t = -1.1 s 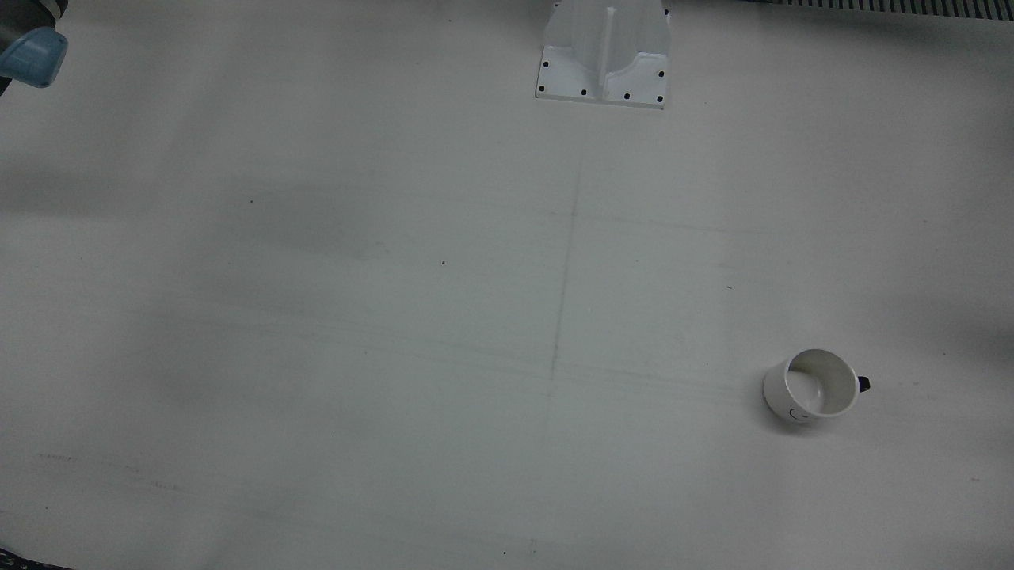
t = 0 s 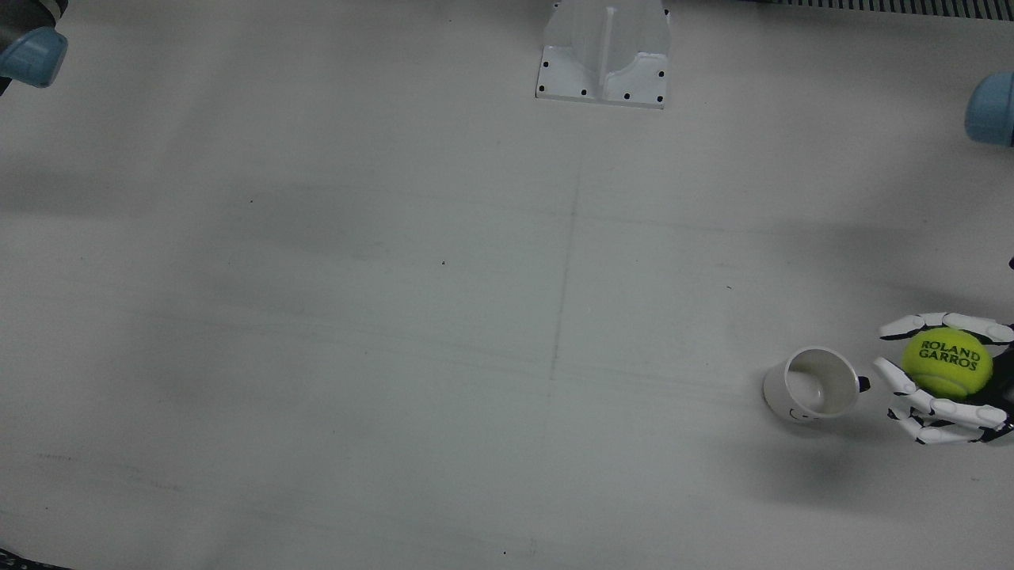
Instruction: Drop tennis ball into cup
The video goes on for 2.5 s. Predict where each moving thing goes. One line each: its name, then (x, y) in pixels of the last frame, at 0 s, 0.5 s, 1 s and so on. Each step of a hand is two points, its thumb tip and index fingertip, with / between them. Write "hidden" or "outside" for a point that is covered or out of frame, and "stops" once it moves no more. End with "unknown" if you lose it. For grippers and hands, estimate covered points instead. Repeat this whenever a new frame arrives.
yellow tennis ball: (947, 364) (936, 353) (925, 341) (890, 353) (843, 376) (810, 393)
robot hand: (881, 334)/(876, 359) (872, 323)/(862, 353) (862, 313)/(848, 347) (864, 308)/(855, 380) (872, 307)/(874, 433) (878, 306)/(887, 470)

